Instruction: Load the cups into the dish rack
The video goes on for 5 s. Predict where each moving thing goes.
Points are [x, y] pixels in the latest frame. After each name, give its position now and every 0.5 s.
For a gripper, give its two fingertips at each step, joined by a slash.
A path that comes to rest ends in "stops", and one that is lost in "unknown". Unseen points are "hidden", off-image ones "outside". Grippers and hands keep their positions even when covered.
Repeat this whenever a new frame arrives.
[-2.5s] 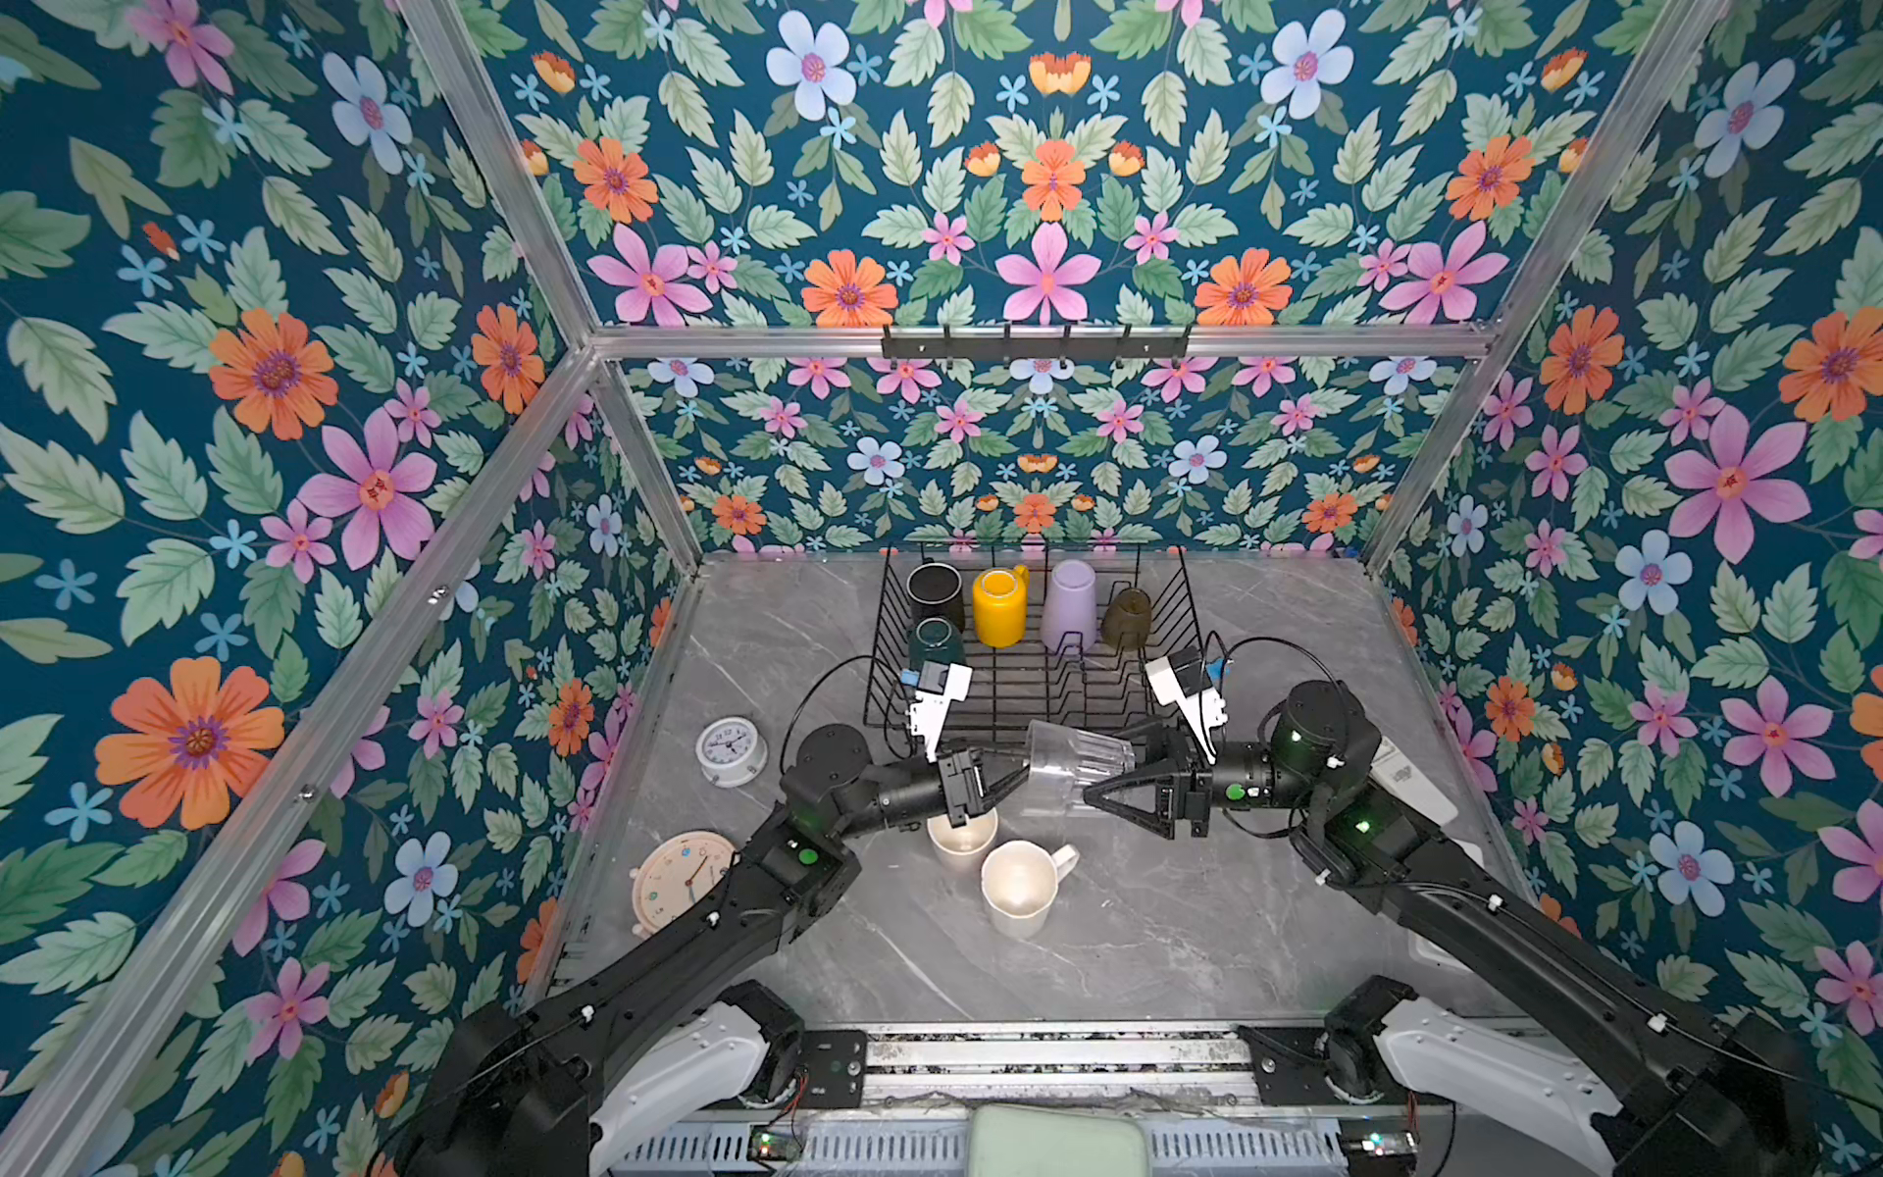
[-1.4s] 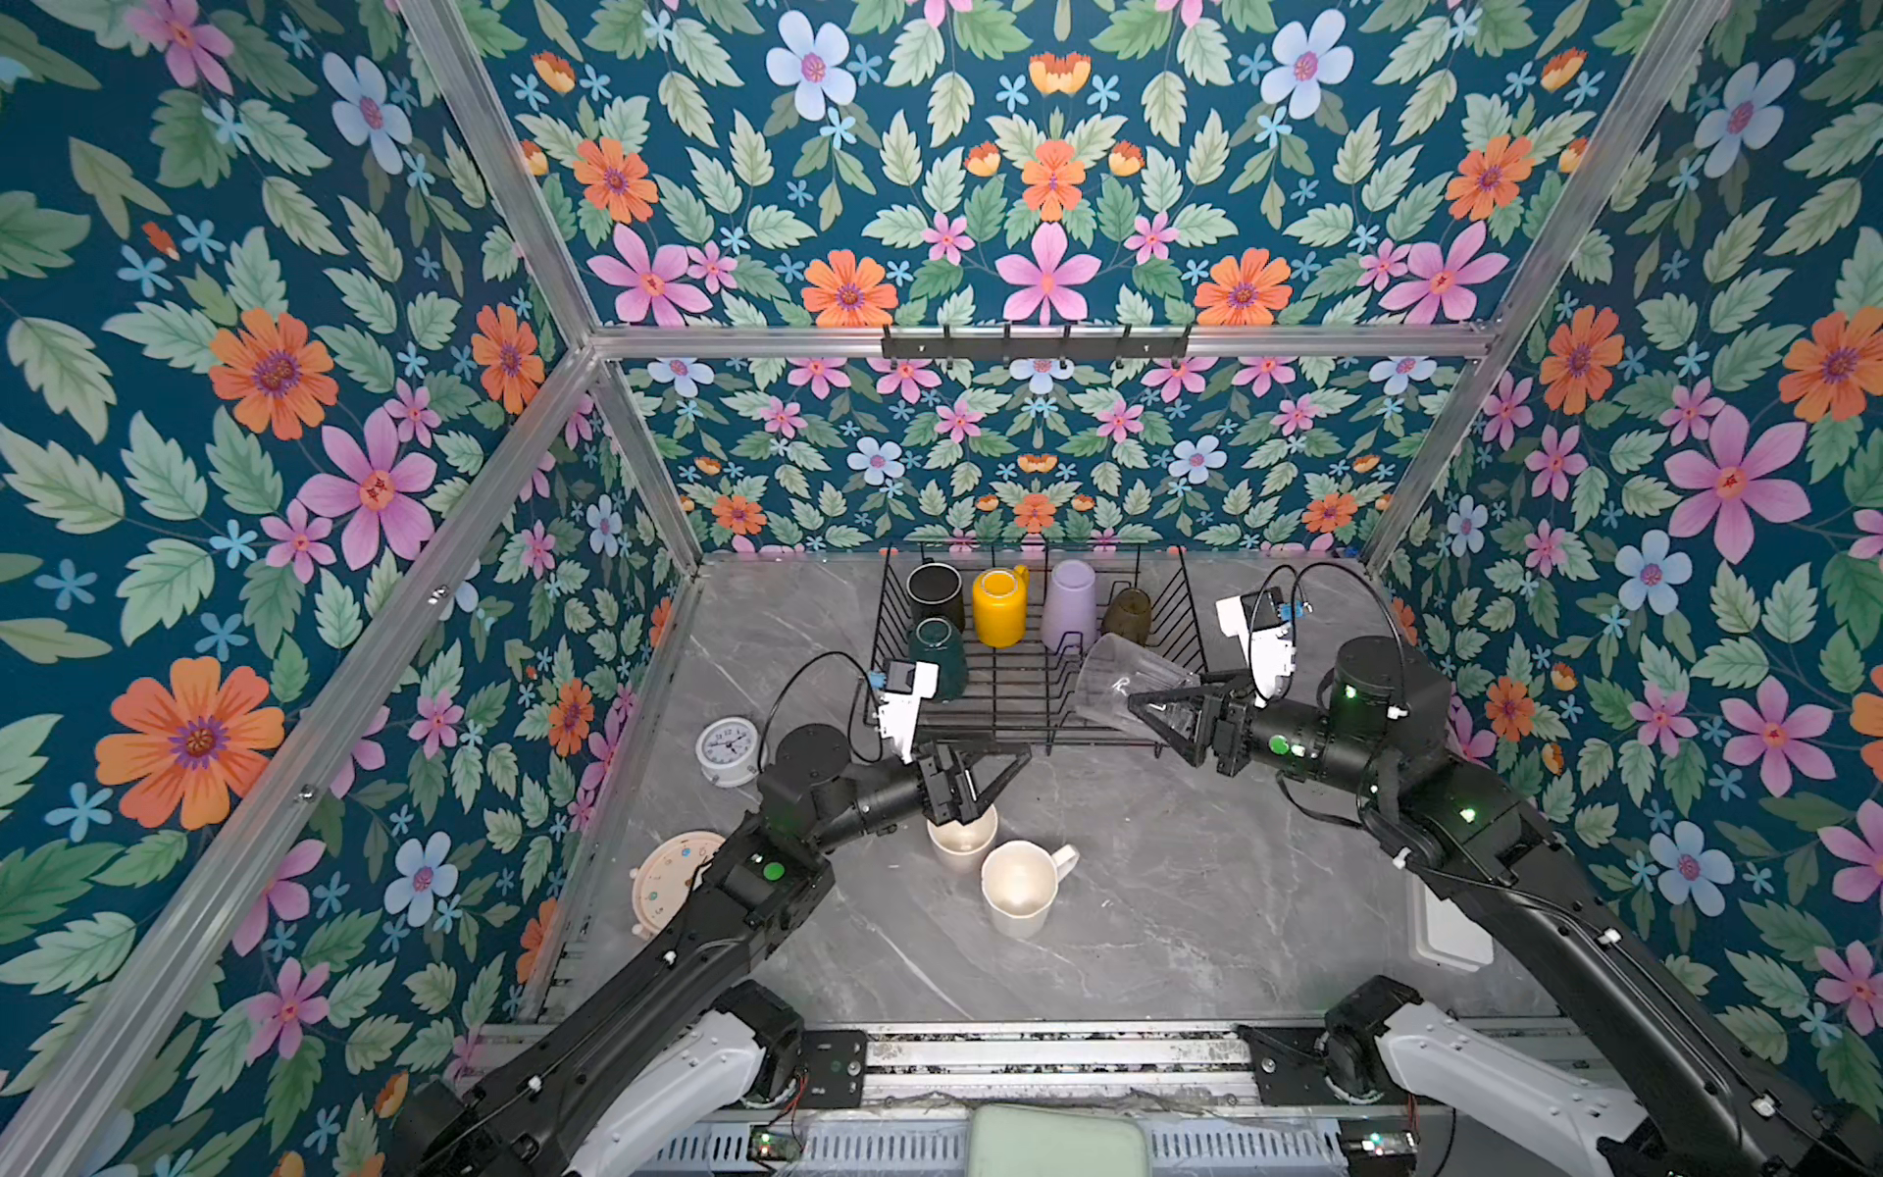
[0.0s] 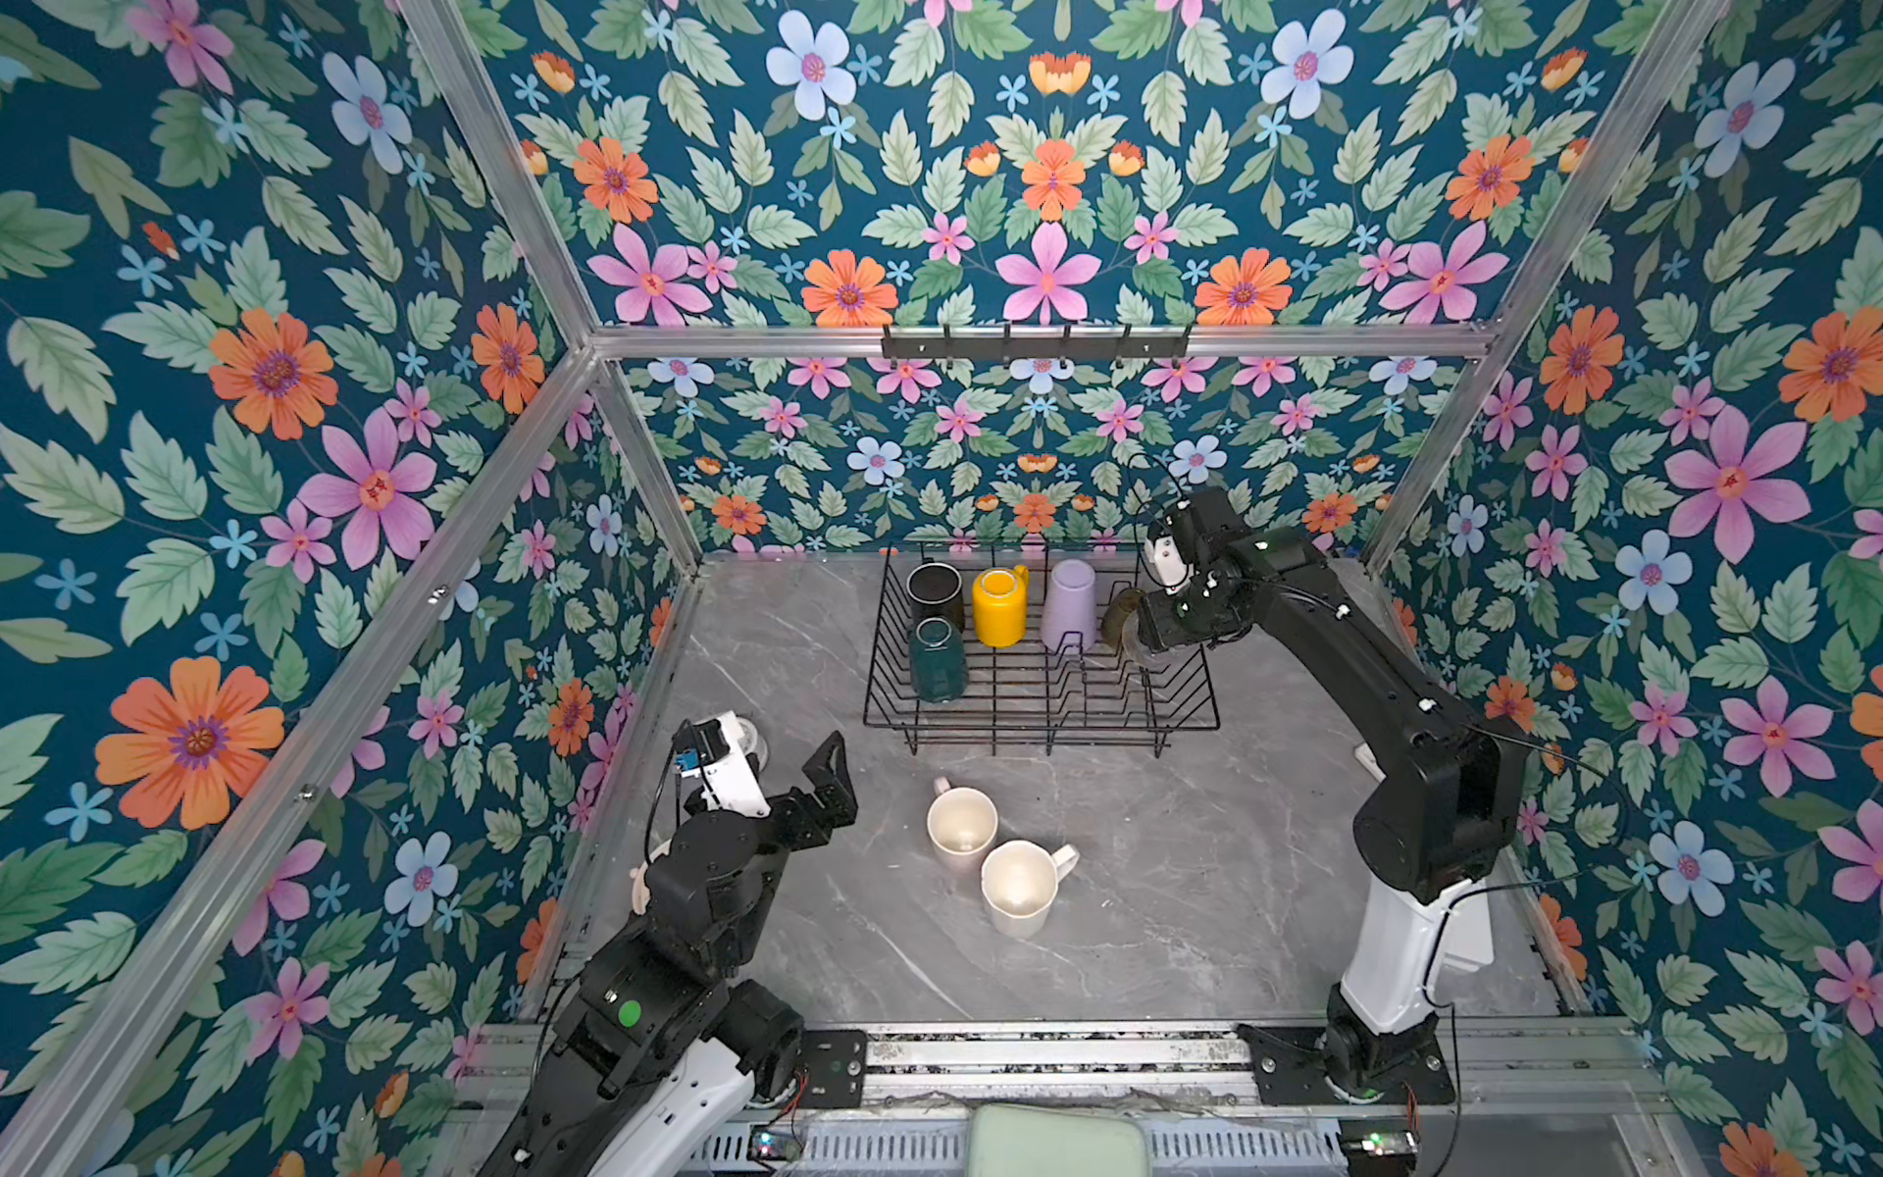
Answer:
robot's left gripper: [763, 756]/[843, 738] [753, 766]/[835, 746] [751, 770]/[832, 749] [746, 775]/[827, 751] [743, 778]/[823, 751] [749, 784]/[828, 756] [811, 797]/[880, 782] [872, 829]/[924, 822] [892, 832]/[939, 826] [904, 828]/[948, 824] [915, 824]/[950, 823]
robot's right gripper: [1148, 636]/[1194, 624] [1137, 649]/[1181, 636] [1132, 659]/[1174, 646] [1128, 662]/[1169, 649] [1126, 660]/[1177, 644] [1135, 638]/[1191, 624] [1149, 658]/[1211, 651] [1149, 694]/[1210, 687] [1153, 717]/[1214, 710] [1161, 734]/[1221, 727] [1166, 745]/[1225, 737]

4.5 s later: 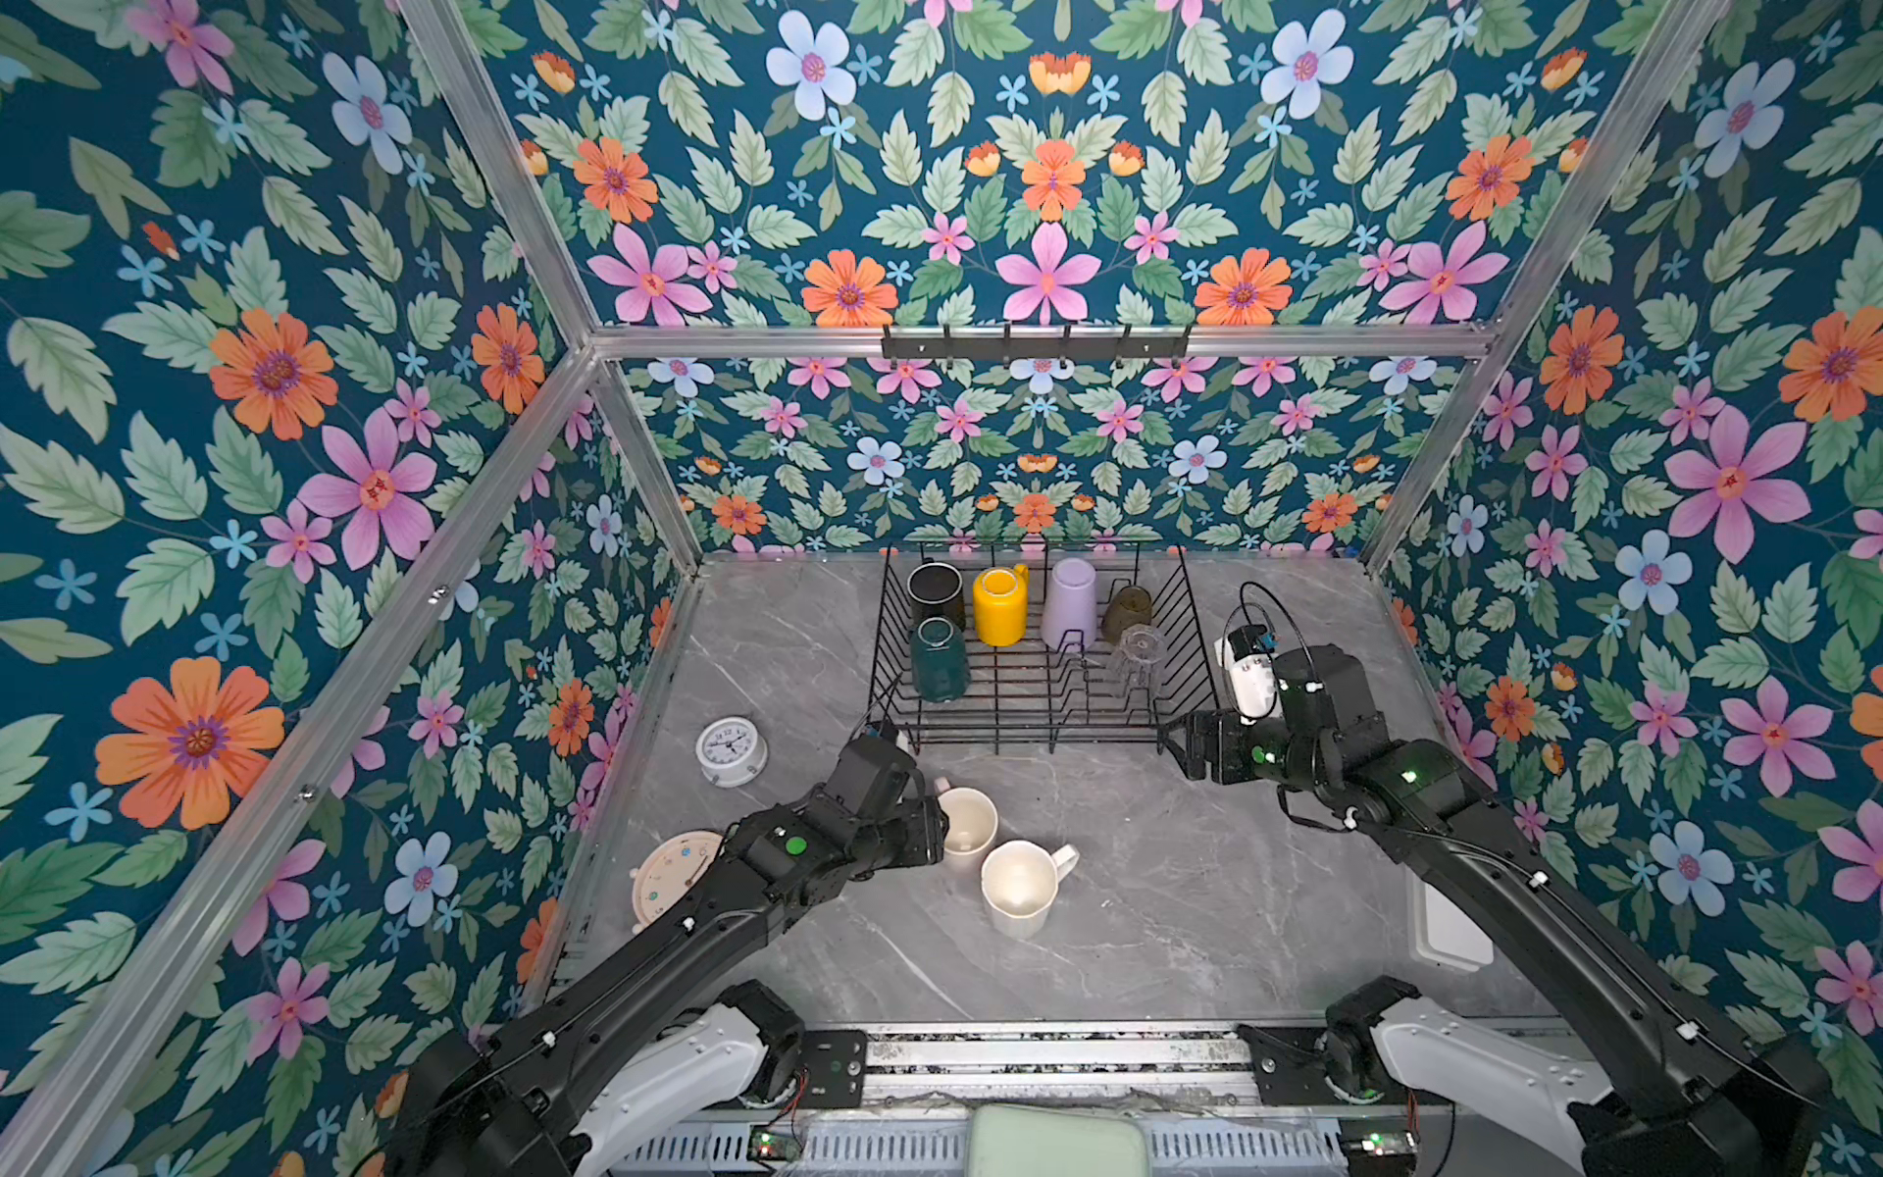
pale pink mug: [962, 827] [962, 827] [960, 826] [947, 820] [933, 800] [982, 776] [1041, 773] [1053, 776] [1053, 774] [1062, 783] [1065, 790]
robot's left gripper: [904, 828]/[948, 824] [915, 824]/[950, 823] [922, 823]/[947, 822] [919, 825]/[923, 825] [884, 800]/[889, 800] [951, 769]/[954, 769] [1004, 764]/[1007, 765] [1023, 761]/[1025, 763] stops
robot's right gripper: [1161, 734]/[1221, 727] [1166, 745]/[1225, 737] [1169, 756]/[1229, 748] [1165, 763]/[1224, 754] [1151, 759]/[1208, 748] [1130, 754]/[1162, 734] [1122, 766]/[1132, 743] [1106, 789]/[1106, 765] [1086, 781]/[1091, 764] [1094, 778]/[1104, 755] [1110, 784]/[1122, 760]

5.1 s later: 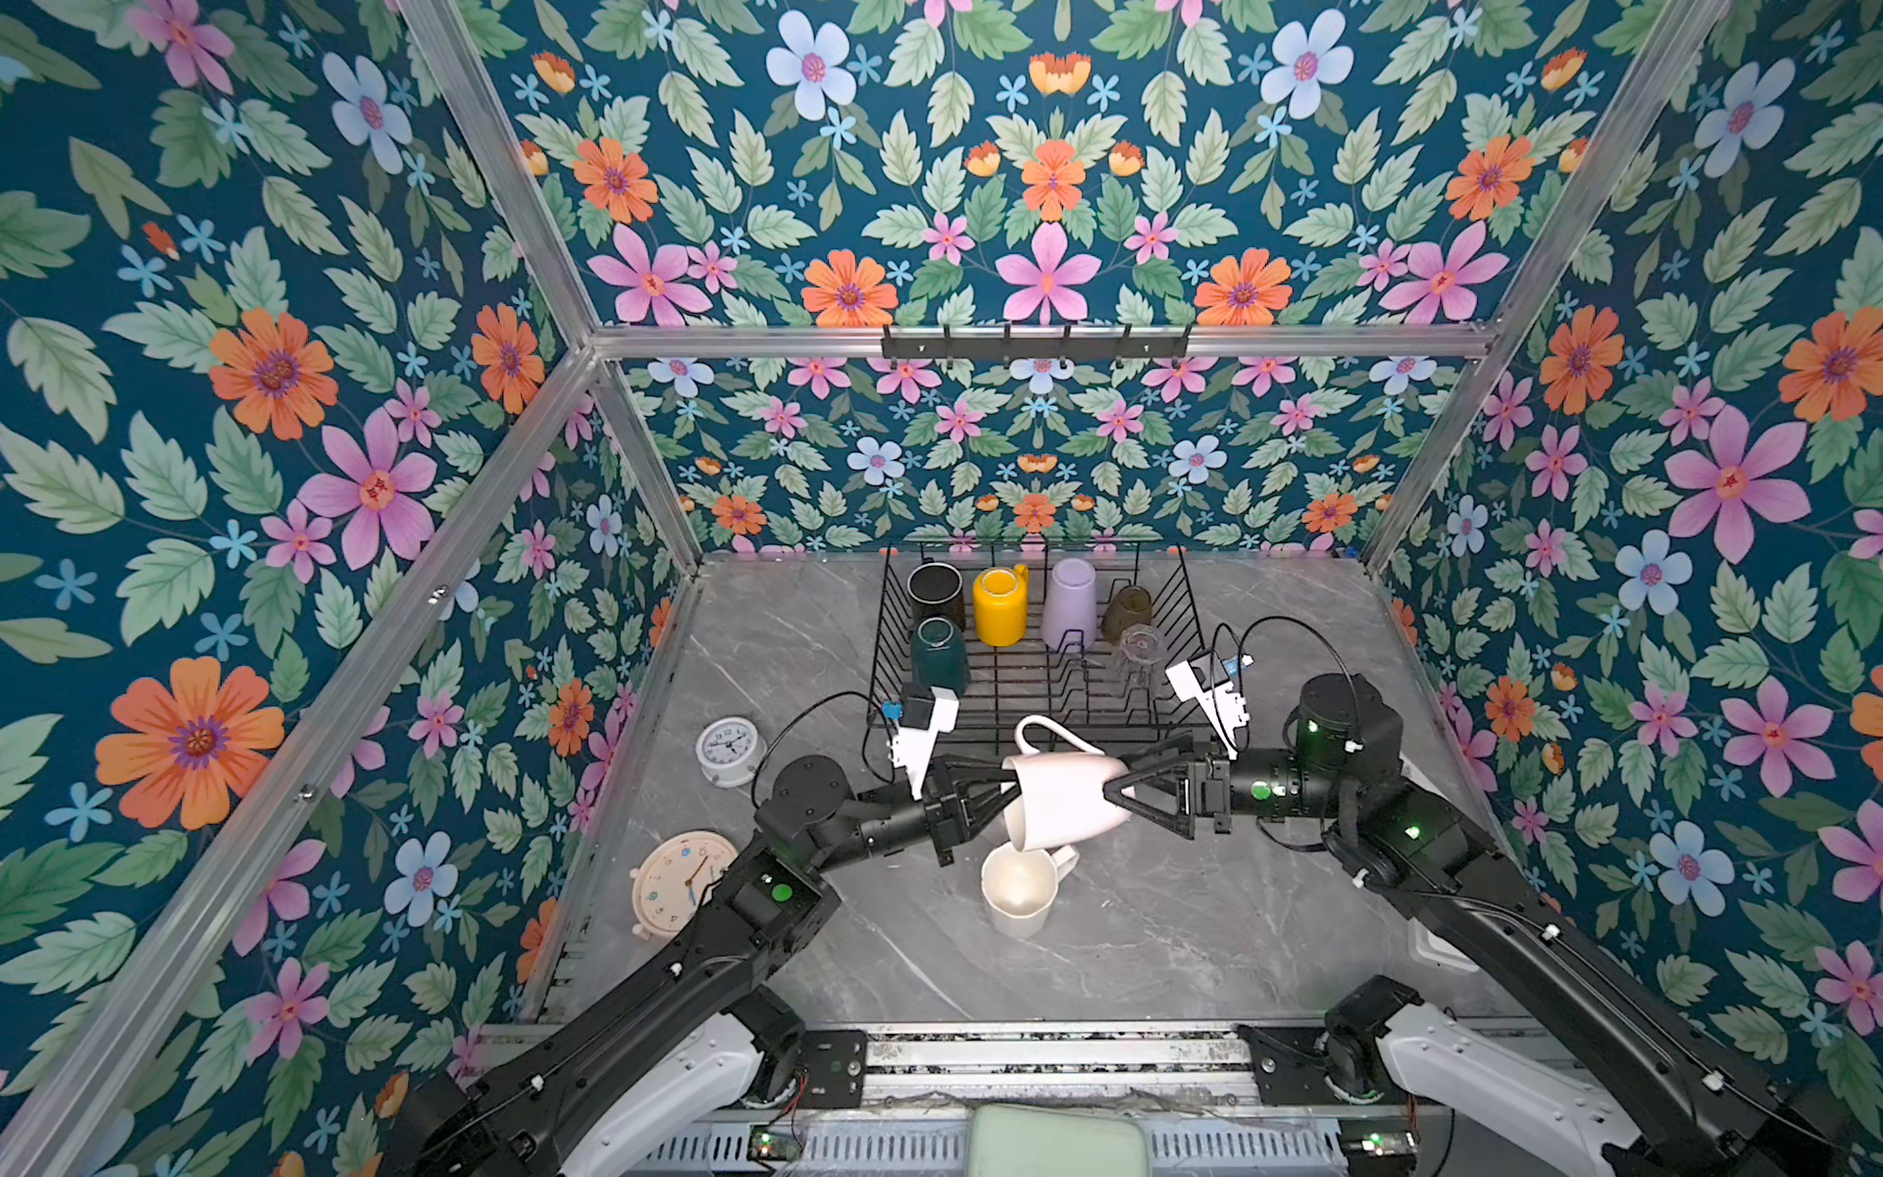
pale pink mug: [1065, 792] [1065, 793] [1061, 794] [1056, 793] [1055, 788] [1053, 780] [1053, 780] [1062, 784] [1062, 786] [1065, 773] [1084, 752]
robot's left gripper: [1028, 771]/[1030, 773] [1030, 773]/[1031, 776] [1031, 774]/[1033, 777] [1032, 774]/[1034, 778] [1031, 769]/[1033, 772] [1030, 765]/[1032, 768] [1033, 767]/[1035, 771] [1037, 768]/[1039, 771] [1040, 766]/[1042, 770] [1031, 747]/[1042, 764] [1008, 729]/[1041, 765]
robot's right gripper: [1106, 788]/[1116, 765] [1080, 801]/[1084, 779] [1063, 806]/[1063, 788] [1065, 806]/[1063, 787] [1063, 796]/[1064, 778] [1062, 787]/[1065, 768] [1059, 790]/[1064, 770] [1054, 794]/[1061, 775] [1059, 794]/[1065, 774] [1064, 779]/[1078, 757] [1080, 766]/[1100, 743]

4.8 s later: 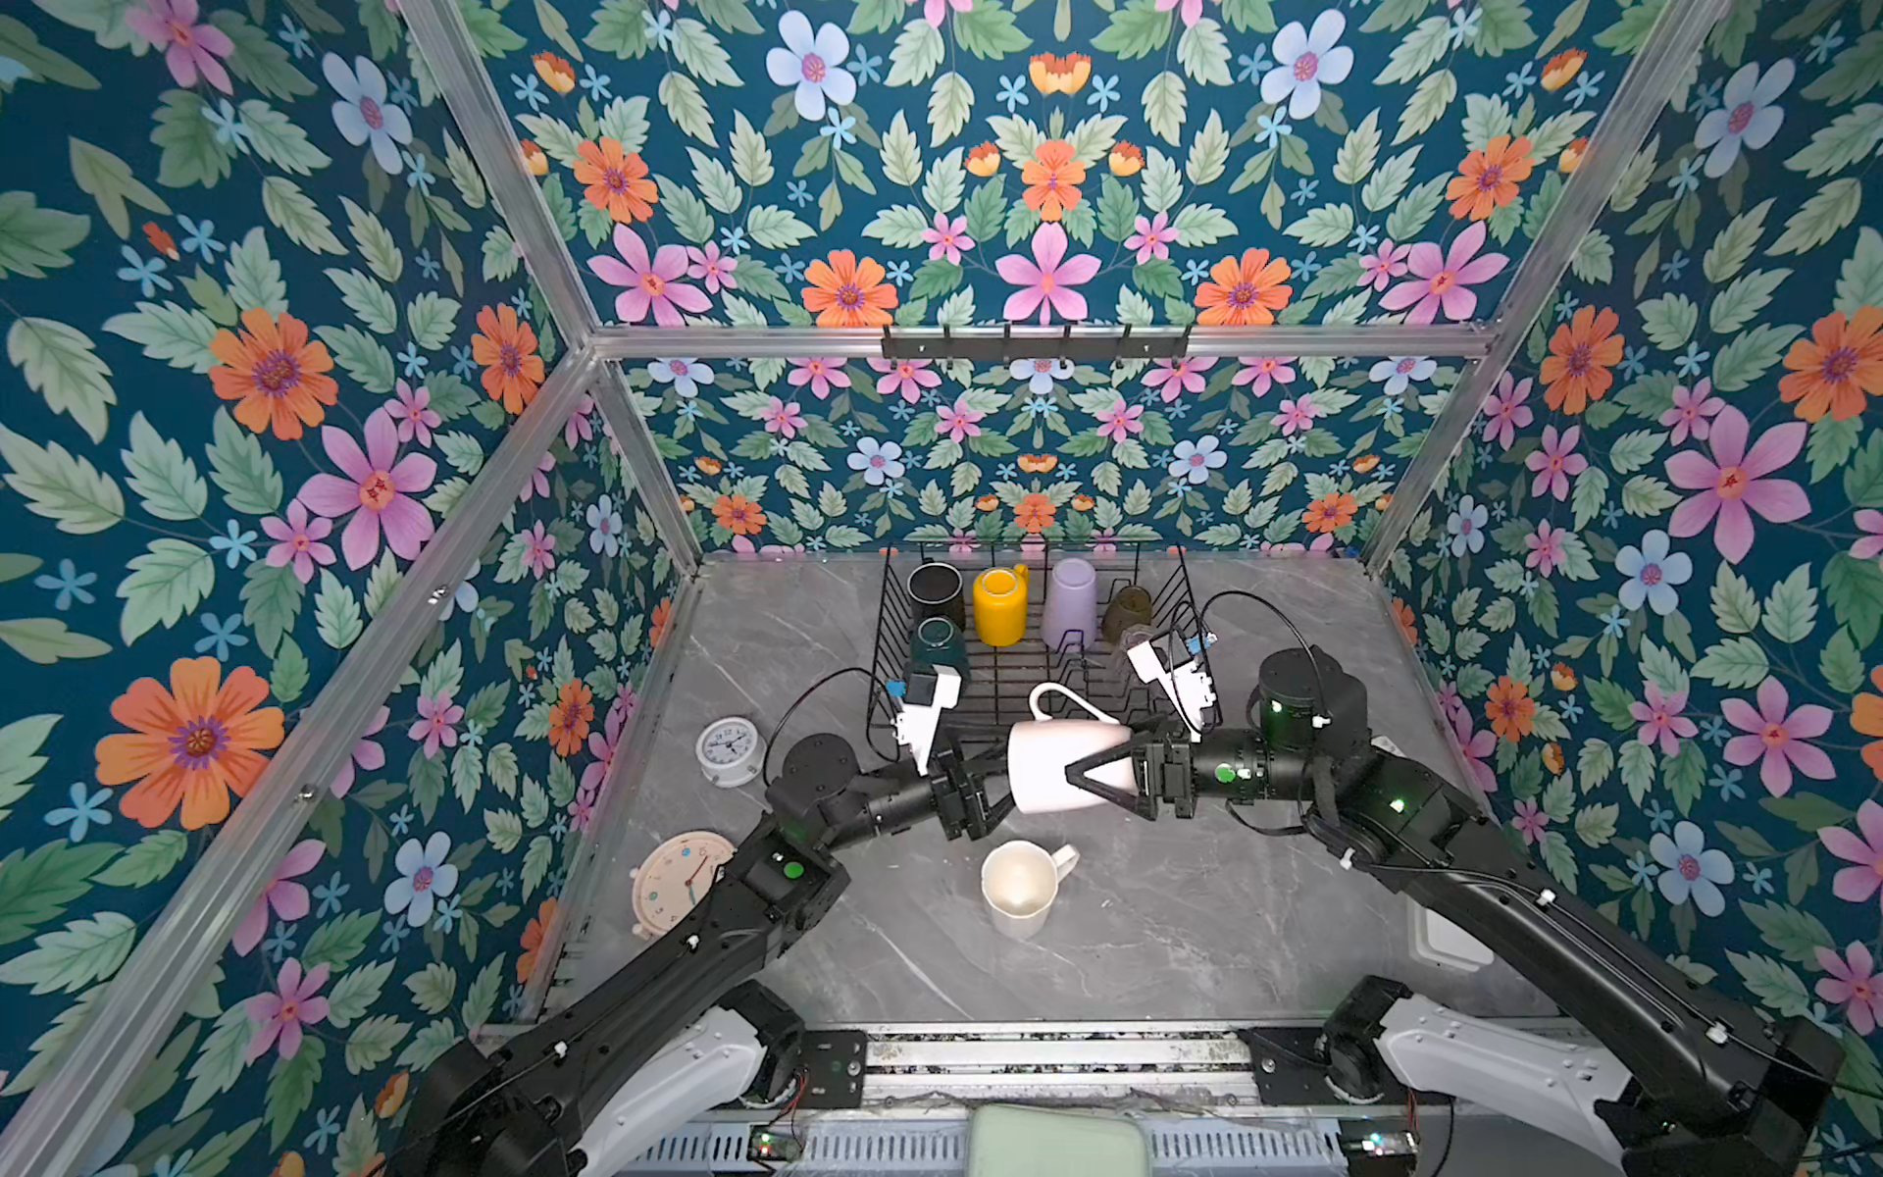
pale pink mug: [1071, 759] [1103, 742] [1109, 700] [1100, 678] [1089, 663] [1079, 670] [1074, 678] stops
robot's left gripper: [1020, 733]/[1044, 765] [964, 715]/[1012, 742] [837, 717]/[901, 705] [811, 732]/[876, 715] [801, 737]/[866, 719] [801, 738]/[869, 720] [797, 738]/[865, 719] [795, 737]/[863, 718] [794, 736]/[862, 717] [786, 744]/[855, 724] [791, 755]/[861, 735]
robot's right gripper: [1070, 769]/[1087, 748] [1103, 755]/[1128, 730] [1102, 714]/[1148, 690] [1098, 682]/[1146, 658] [1082, 670]/[1126, 640] [1075, 682]/[1109, 643] [1071, 687]/[1100, 647] [1069, 699]/[1096, 660] [1068, 706]/[1095, 668] [1066, 699]/[1101, 655] [1080, 677]/[1130, 643]

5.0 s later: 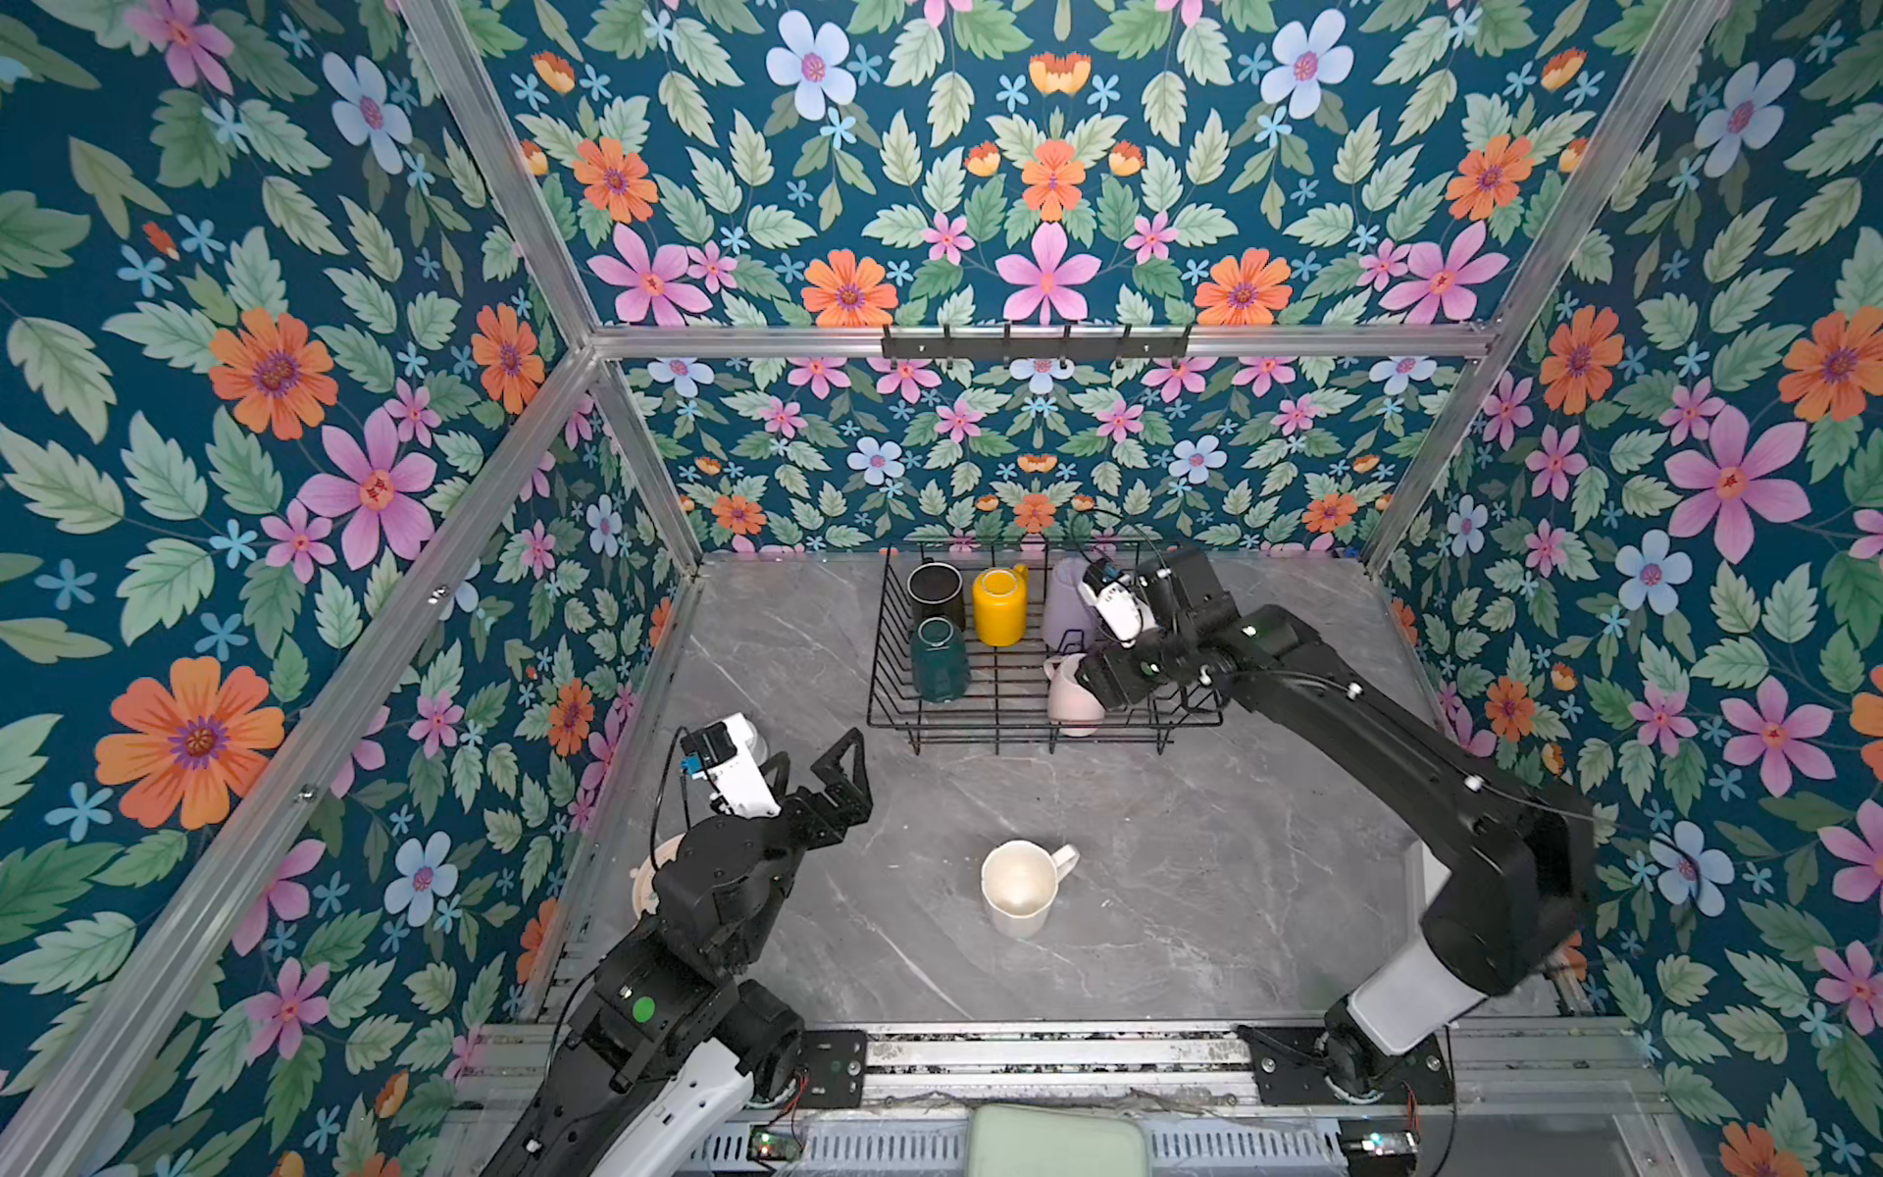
cream white mug: [1021, 886] [1021, 886] [1021, 886] [1021, 886] [1021, 886] [1021, 886] [1016, 881] [1000, 833] [1021, 794] [1039, 789] [1048, 790]
robot's left gripper: [792, 755]/[861, 735] [887, 794]/[945, 793] [938, 839]/[985, 845] [967, 853]/[1012, 865] [976, 859]/[1011, 871] [986, 866]/[1004, 872] [985, 872]/[989, 874] [960, 826]/[964, 826] [980, 791]/[982, 791] [998, 782]/[999, 783] [1006, 783]/[1007, 783]
robot's right gripper: [1081, 678]/[1131, 644] [1127, 739]/[1187, 723] [1130, 753]/[1191, 742] [1132, 759]/[1192, 749] [1136, 769]/[1196, 759] [1142, 777]/[1202, 766] [1144, 776]/[1203, 766] [1132, 769]/[1184, 754] [1102, 776]/[1131, 756] [1089, 788]/[1100, 763] [1062, 818]/[1071, 780]

